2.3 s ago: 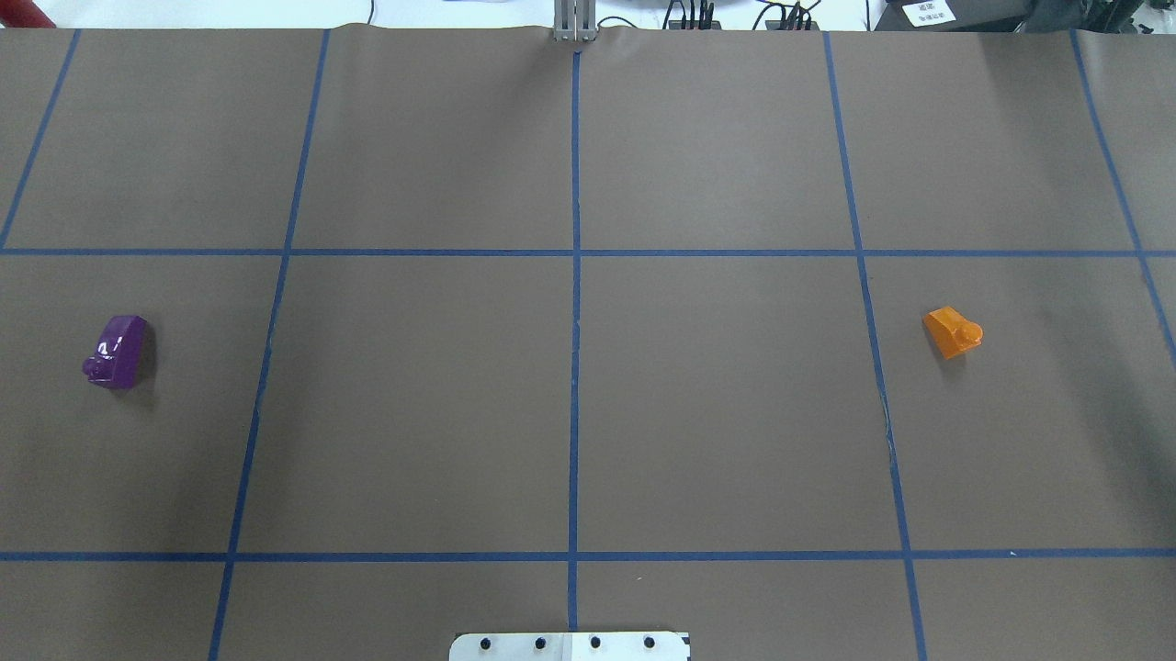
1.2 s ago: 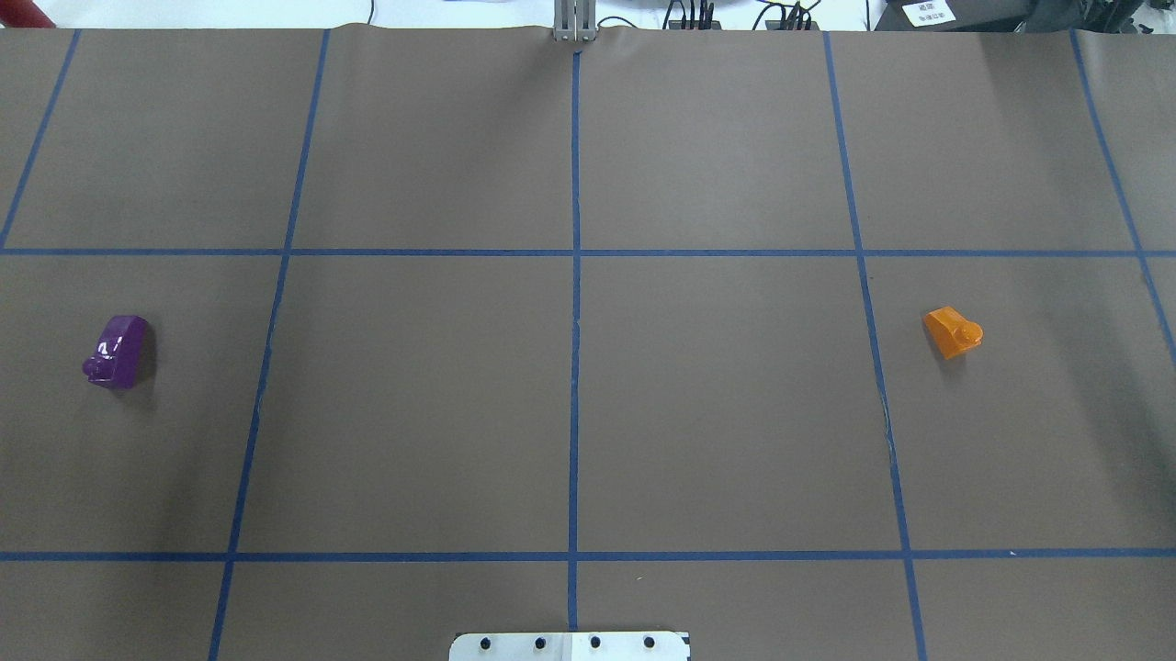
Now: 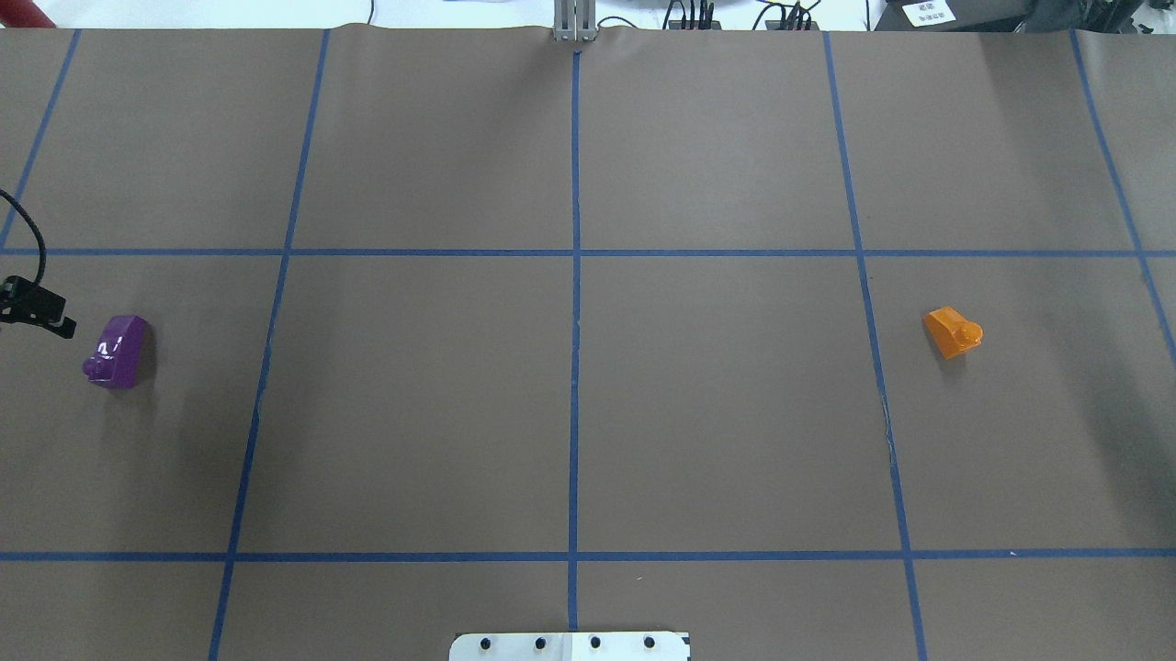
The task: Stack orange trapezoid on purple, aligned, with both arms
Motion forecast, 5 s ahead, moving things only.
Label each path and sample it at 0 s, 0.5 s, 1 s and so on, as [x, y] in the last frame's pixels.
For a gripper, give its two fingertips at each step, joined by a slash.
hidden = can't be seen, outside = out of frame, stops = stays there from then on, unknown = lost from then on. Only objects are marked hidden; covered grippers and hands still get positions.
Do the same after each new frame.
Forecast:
purple trapezoid block: [116, 353] [116, 353] [117, 352] [161, 333] [304, 307] [493, 334] [564, 336] [572, 345] [572, 349] stops
robot's left gripper: outside/[69, 333] [51, 359]/[120, 362] [78, 367]/[133, 371] [127, 352]/[152, 354] [289, 315]/[314, 316] [483, 349]/[510, 351] [551, 348]/[576, 350] [555, 357]/[580, 359] [557, 364]/[582, 366] [558, 367]/[584, 369] [548, 362]/[604, 367]
robot's right gripper: outside outside [1174, 282]/outside [1174, 282]/outside [1167, 281]/outside [1163, 283]/outside [1160, 282]/outside [1158, 284]/outside [1155, 287]/outside [1148, 292]/outside [1137, 296]/outside

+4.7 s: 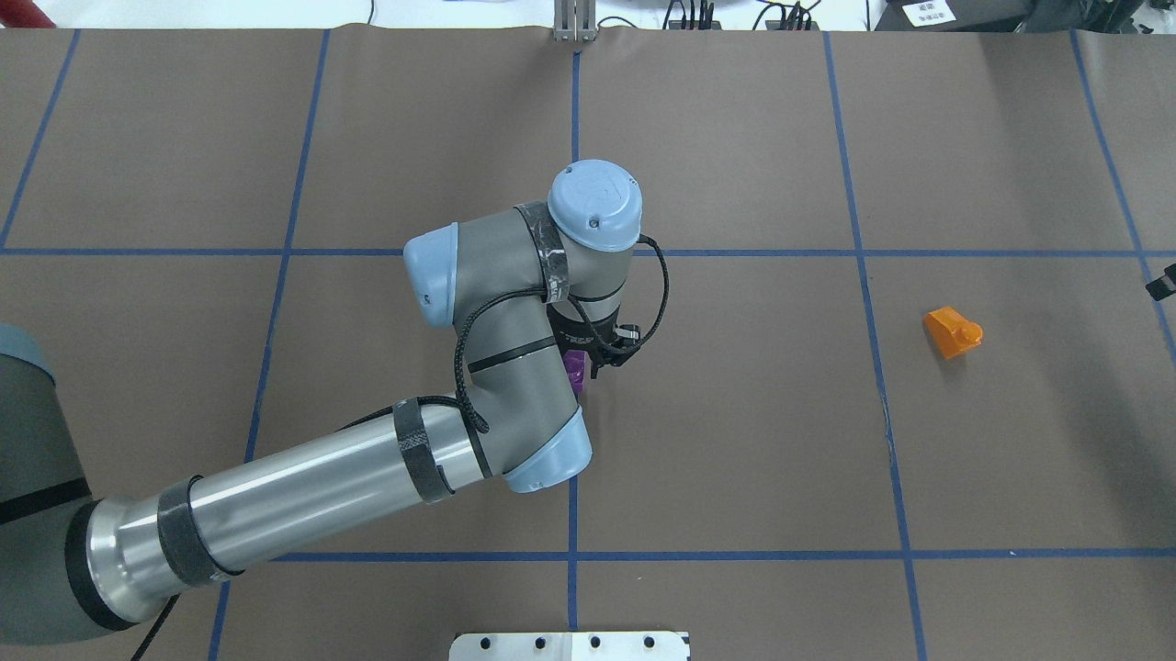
orange trapezoid block: [954, 332] [954, 332] [954, 332] [954, 332] [953, 332] [943, 328] [923, 319] [902, 309] [792, 312] [678, 335] [593, 354]
robot's left gripper: [554, 367]/[593, 371] [542, 342]/[611, 346] [514, 303]/[589, 305] [504, 301]/[580, 303] [502, 301]/[578, 304] [503, 301]/[579, 303] [497, 303]/[573, 305] [433, 300]/[510, 304] [328, 299]/[404, 312] [295, 299]/[372, 312] [295, 300]/[372, 313]
robot's right gripper: [1142, 295]/outside [1121, 293]/[1174, 276] [1008, 283]/[1069, 277] [927, 324]/[984, 310] [915, 343]/[968, 326] [924, 349]/[974, 332] [929, 347]/[959, 337] [899, 327]/[921, 323] [769, 319]/[793, 319] [622, 358]/[649, 360] [575, 365]/[603, 368]

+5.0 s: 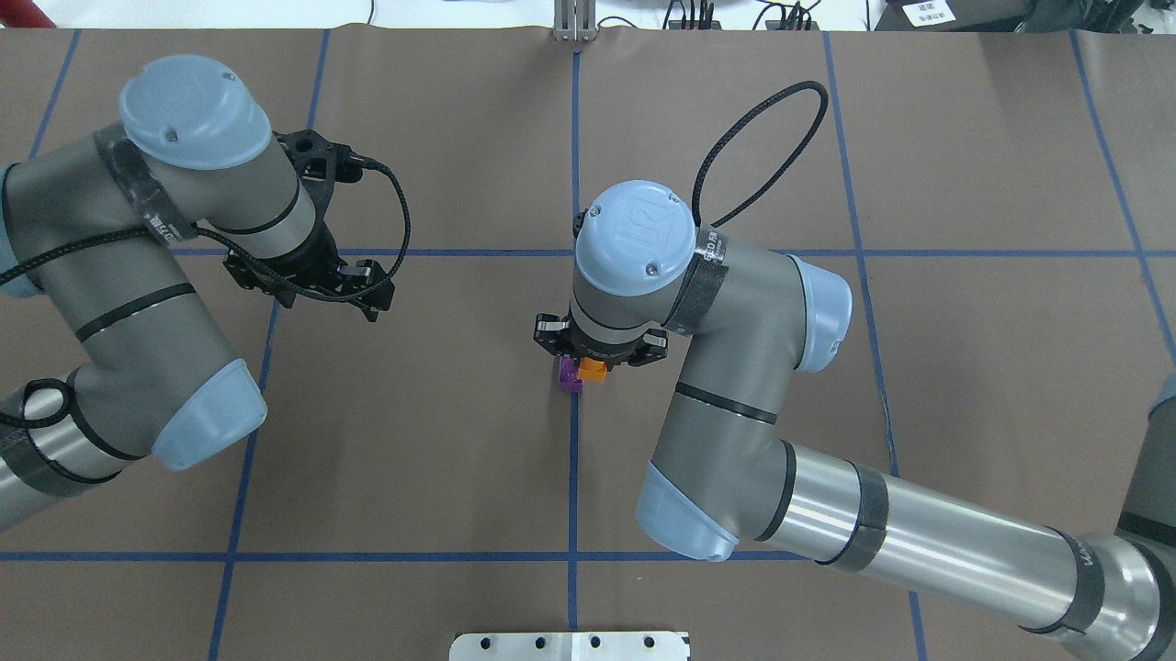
robot's left gripper: [295, 300]/[372, 313] [296, 301]/[372, 314] [296, 302]/[372, 315] [296, 303]/[372, 316] [296, 303]/[372, 316] [296, 304]/[372, 317] [296, 304]/[372, 317] [296, 304]/[373, 317] [298, 302]/[374, 315] [269, 284]/[346, 299] [105, 239]/[180, 261]
robot's right gripper: [576, 365]/[603, 368] [559, 361]/[586, 364] [560, 368]/[586, 371] [556, 366]/[582, 369] [557, 369]/[584, 372] [558, 373]/[584, 375] [558, 374]/[584, 376] [556, 378]/[582, 378] [532, 375]/[601, 372] [586, 315]/[661, 319] [805, 275]/[876, 271]

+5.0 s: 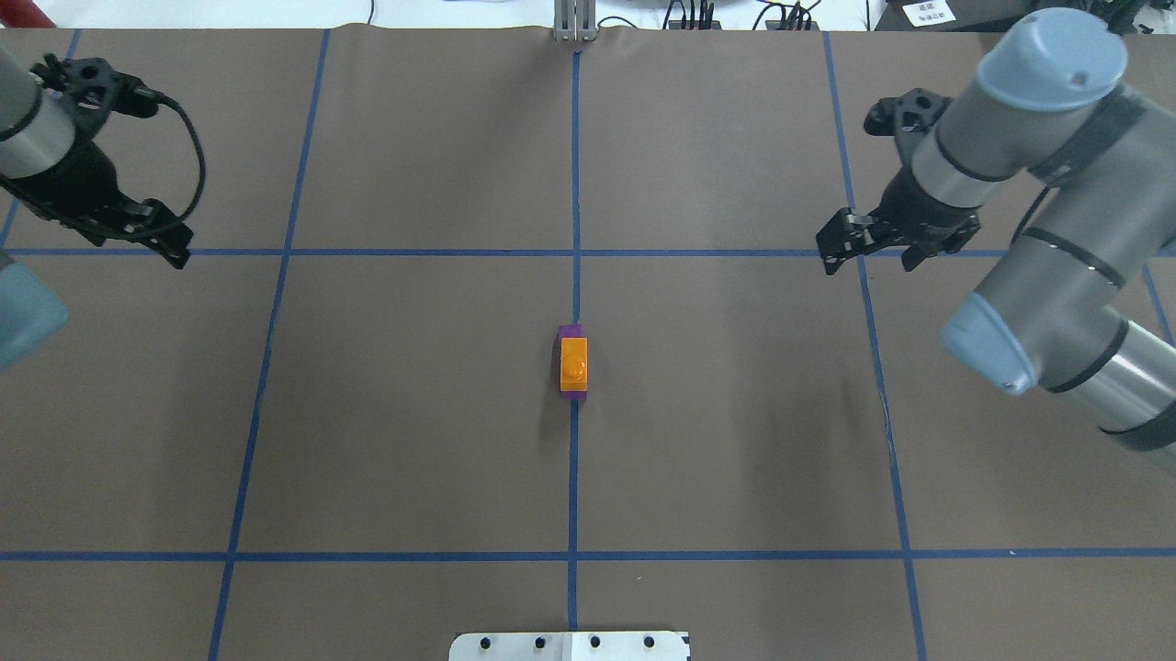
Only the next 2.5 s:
robot's left gripper: [111, 240]/[186, 262] outside outside outside stops
robot's right gripper: [799, 276]/[869, 272] [1032, 255]/[1103, 247] [1167, 284]/outside outside stops

